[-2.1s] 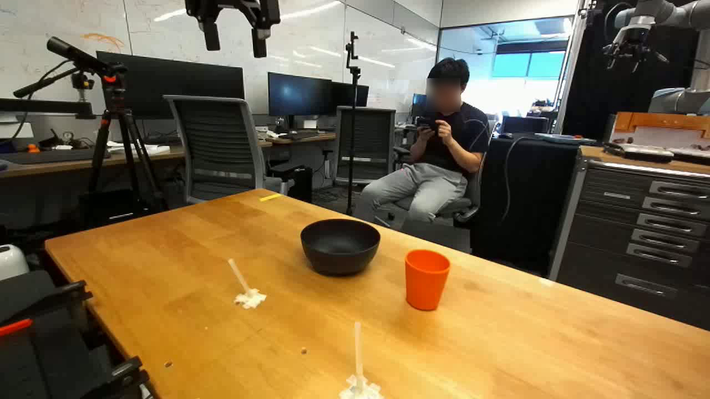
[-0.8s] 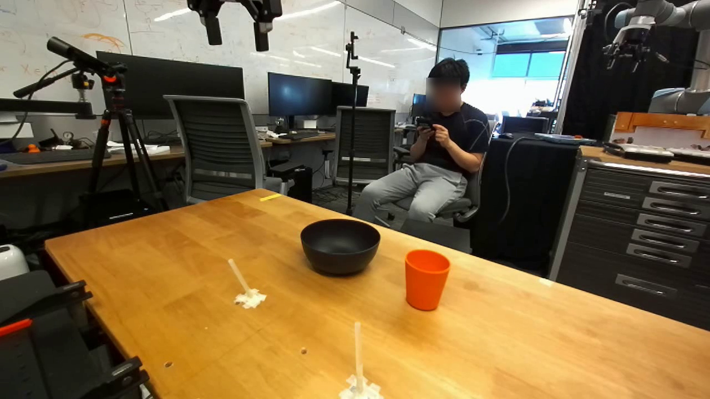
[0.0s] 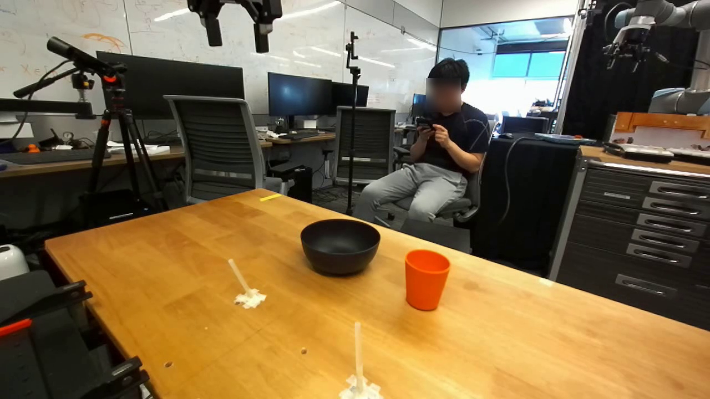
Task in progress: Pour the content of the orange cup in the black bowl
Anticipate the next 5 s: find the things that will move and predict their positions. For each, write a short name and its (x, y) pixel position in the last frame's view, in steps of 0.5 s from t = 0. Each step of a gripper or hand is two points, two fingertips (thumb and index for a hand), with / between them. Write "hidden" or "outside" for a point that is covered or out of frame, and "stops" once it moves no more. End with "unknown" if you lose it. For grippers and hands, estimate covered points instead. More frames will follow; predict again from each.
gripper: (263, 52)/(219, 47) (306, 22)/(264, 23) (369, 11)/(327, 14) (431, 31)/(386, 34) (442, 44)/(396, 46) (450, 50)/(404, 52) (505, 106)/(454, 101) (514, 195)/(465, 178) (492, 240)/(448, 218) (495, 269)/(450, 246) (488, 285)/(442, 263)

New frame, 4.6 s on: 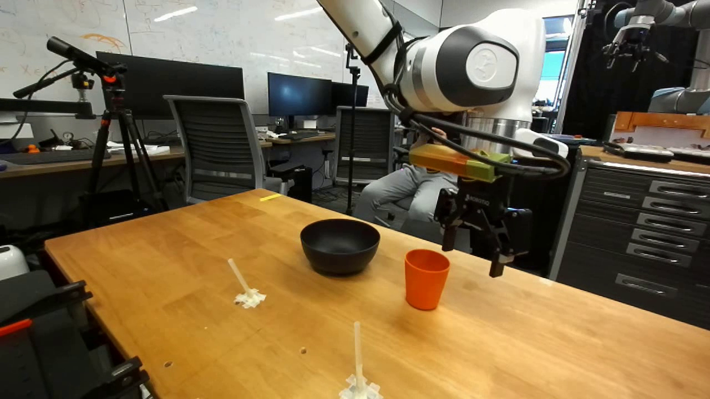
orange cup: (426, 279) (426, 279) (426, 279) (426, 279) (423, 277) (420, 274) (417, 273) (414, 272) (412, 267) (408, 255) (395, 255)
gripper: (496, 275)/(450, 252) (485, 284)/(439, 264) (467, 289)/(427, 272) (465, 283)/(427, 267) (455, 282)/(429, 271) (440, 274)/(436, 272) (435, 272)/(433, 271) (433, 272)/(431, 271) (431, 261)/(429, 260) (424, 245)/(422, 245) (407, 243)/(405, 243)

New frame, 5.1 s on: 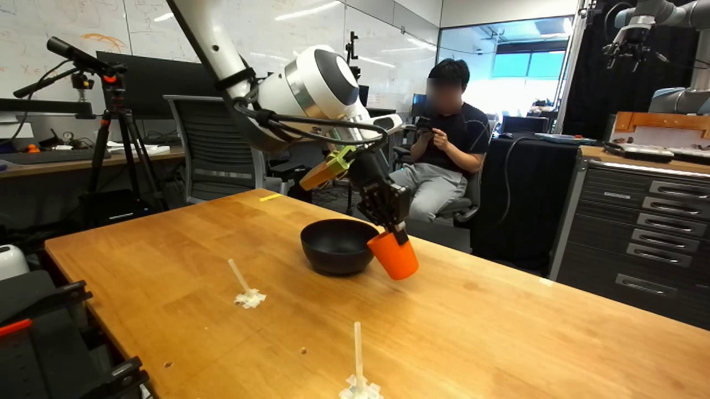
orange cup: (394, 254) (386, 248) (376, 242) (377, 226) (375, 215) (367, 214) (371, 217) (382, 226) (377, 223) stops
gripper: (404, 241)/(402, 242) (394, 234)/(392, 234) (381, 230)/(380, 230) (380, 212)/(379, 212) (379, 204)/(378, 204) (366, 205)/(364, 206) (368, 206)/(367, 207) (380, 218)/(379, 219) (370, 213)/(369, 214) stops

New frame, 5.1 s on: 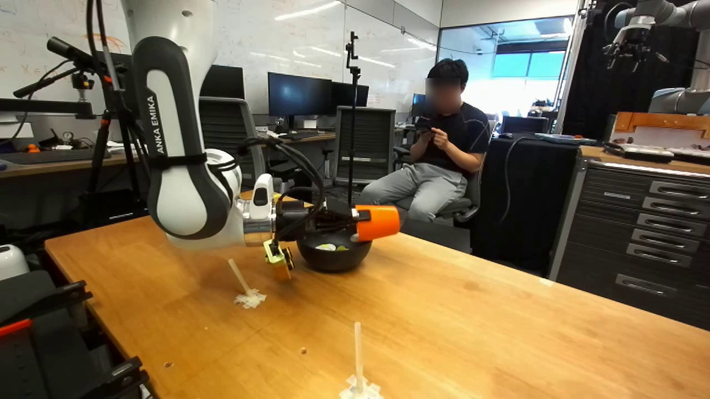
orange cup: (376, 223) (372, 214) (370, 212) (371, 216) (371, 213) (369, 199) (367, 177) (384, 165) (378, 212) (341, 261) (335, 223)
hand on the right: (437, 129)/(432, 129) (437, 129)/(432, 129) (437, 129)/(432, 129) (437, 129)/(432, 129) (441, 123)/(437, 122) (468, 86)/(468, 80) (468, 81)/(468, 74) (467, 79)/(464, 72) (469, 79)/(466, 72) (454, 100)/(450, 97) (438, 115)/(432, 115)
gripper: (368, 214)/(368, 215) (364, 207)/(363, 208) (362, 204)/(362, 205) (364, 210)/(363, 210) (365, 205)/(364, 206) (363, 195)/(362, 195) (367, 172)/(366, 172) (378, 162)/(376, 162) (405, 209)/(404, 208) (340, 289)/(339, 286) (345, 198)/(344, 196)

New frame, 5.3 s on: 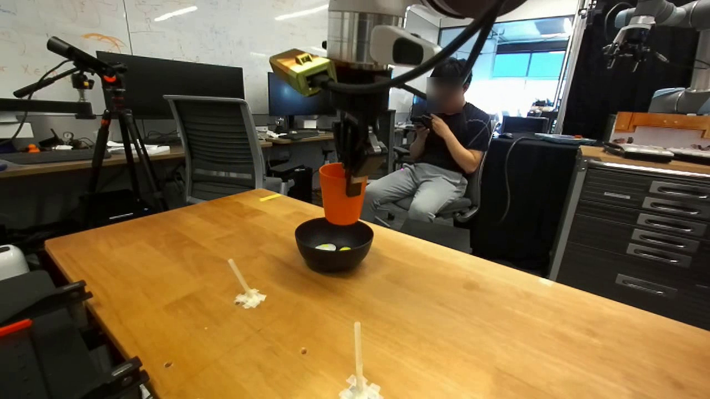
orange cup: (343, 194) (349, 221) (362, 234) (382, 247) (391, 268) (396, 284) (398, 294) stops
hand on the right: (435, 115)/(429, 115) (433, 133)/(426, 135) (433, 138)/(426, 142) (432, 145)/(424, 149) outside outside outside outside outside outside (429, 144)/(422, 147)
gripper: (351, 196)/(350, 195) (357, 225)/(355, 224) (371, 236)/(369, 235) (396, 249)/(395, 248) (405, 273)/(403, 272) (410, 288)/(408, 286) (413, 298)/(410, 296) (425, 310)/(399, 290) (438, 297)/(396, 269) (426, 276)/(378, 253) (380, 272)/(332, 256)

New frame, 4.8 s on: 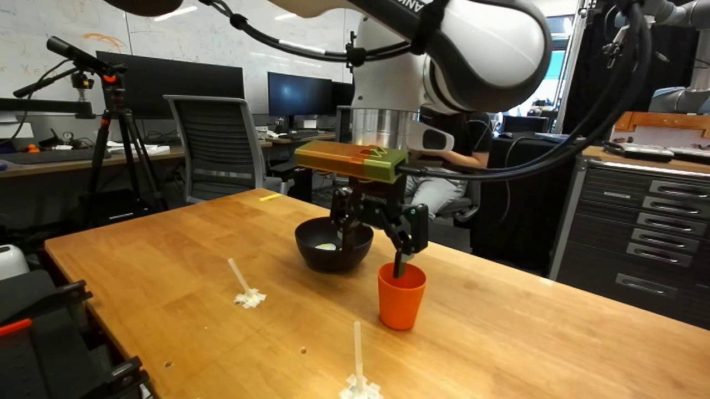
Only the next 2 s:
gripper: (397, 277)/(348, 258) (366, 264)/(316, 254) (365, 247)/(313, 243) stops

